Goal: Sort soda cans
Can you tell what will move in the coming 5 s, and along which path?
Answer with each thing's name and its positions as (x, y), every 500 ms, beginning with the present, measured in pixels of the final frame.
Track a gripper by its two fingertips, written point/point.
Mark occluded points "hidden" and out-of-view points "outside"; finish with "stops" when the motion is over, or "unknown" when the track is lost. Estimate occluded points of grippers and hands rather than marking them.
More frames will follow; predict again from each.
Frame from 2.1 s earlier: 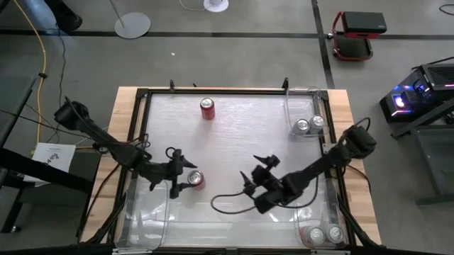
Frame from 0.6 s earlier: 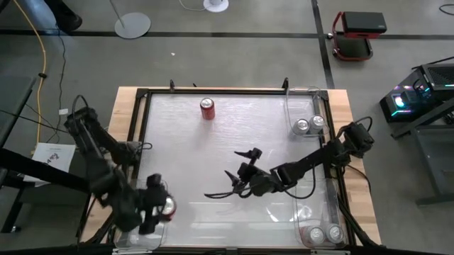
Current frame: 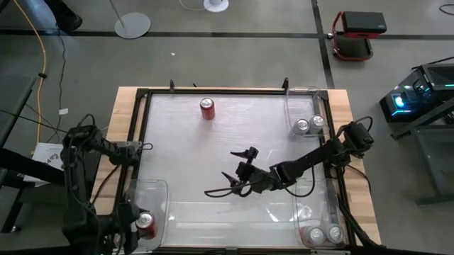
red soda can: (147, 225) (150, 217) (153, 208) (171, 200) (203, 198) (215, 203) (214, 203) (213, 205) (204, 207) (184, 211) (157, 211)
robot's left gripper: (147, 215)/(149, 232) (155, 205)/(158, 222) (162, 191)/(161, 210) (174, 190)/(169, 208) (211, 194)/(203, 209) (217, 196)/(209, 212) (211, 190)/(205, 208) (192, 177)/(190, 196) (187, 178)/(185, 197) (180, 174)/(176, 196) (168, 156)/(164, 181)
robot's right gripper: (222, 171)/(230, 153) (220, 172)/(228, 153) (220, 172)/(228, 154) (216, 182)/(221, 162) (222, 189)/(225, 168) (222, 206)/(221, 185) (219, 211)/(216, 190) (216, 214)/(211, 194) (209, 215)/(205, 200) (183, 221)/(177, 204) (157, 218)/(152, 201)

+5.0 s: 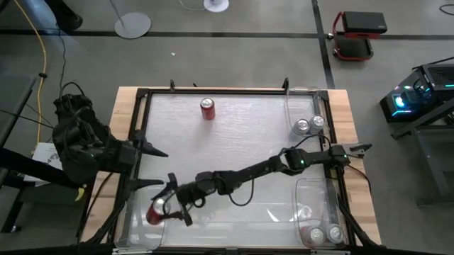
red soda can: (157, 211) (161, 203) (177, 192) (207, 182) (224, 182) (223, 184) (224, 184) (224, 188) (225, 185) (226, 180) (227, 177)
robot's left gripper: (168, 156)/(164, 181) (166, 156)/(164, 179) (165, 159)/(165, 182) (173, 166)/(175, 188) (206, 171)/(205, 190) (215, 178)/(212, 196) (220, 175)/(220, 193) (225, 172)/(225, 190) (227, 172)/(227, 190) (227, 168)/(226, 186) (228, 165)/(228, 182)
robot's right gripper: (157, 218)/(152, 201) (157, 212)/(154, 195) (161, 202)/(158, 185) (203, 187)/(204, 172) (218, 188)/(219, 174) (217, 190)/(218, 172) (218, 186)/(221, 165) (234, 192)/(239, 170) (238, 193)/(244, 171) stops

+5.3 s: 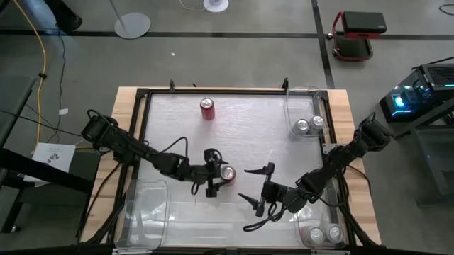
red soda can: (228, 175) (229, 176) (227, 175) (215, 173) (181, 183) (156, 190) (143, 191) (140, 191) (139, 192) stops
robot's left gripper: (229, 163)/(230, 180) (230, 165)/(231, 181) (231, 165)/(232, 181) (217, 164)/(218, 179) (174, 175)/(177, 190) (154, 178)/(157, 194) (141, 179)/(146, 192) (138, 181)/(144, 194) (136, 185)/(141, 200) (129, 181)/(136, 197) (151, 175)/(157, 192)

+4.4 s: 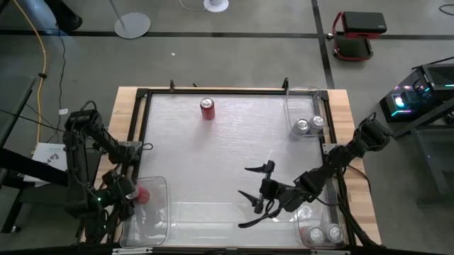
red soda can: (208, 109) (208, 109) (208, 109) (208, 109) (208, 109) (208, 109) (207, 112) (199, 138) (185, 173) (171, 180) (157, 186)
robot's left gripper: (130, 184)/(137, 199) (142, 180)/(148, 197) (180, 145)/(188, 162) (202, 94)/(212, 106) (204, 90)/(215, 97) (204, 97)/(215, 104) (205, 100)/(214, 108) (205, 116)/(211, 128) (178, 171)/(182, 184) (155, 175)/(164, 187) (153, 176)/(163, 187)

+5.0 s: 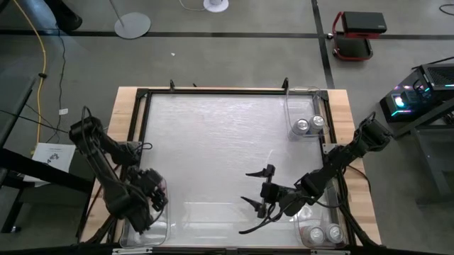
robot's left gripper: (153, 176)/(163, 187) (156, 179)/(166, 190) (152, 176)/(164, 188) (160, 177)/(171, 192) (189, 218)/(188, 233) (171, 225)/(172, 237) (198, 203)/(197, 215) (200, 146)/(200, 152) (171, 127)/(171, 127) (164, 130)/(164, 130) (169, 138)/(169, 138)
robot's right gripper: (241, 196)/(245, 175) (241, 196)/(245, 175) (241, 196)/(245, 175) (241, 196)/(245, 175) (240, 196)/(245, 175) (241, 196)/(245, 175) (263, 190)/(270, 168) (263, 186)/(264, 169) (284, 141)/(284, 140) (298, 150)/(298, 150) (291, 162)/(291, 162)

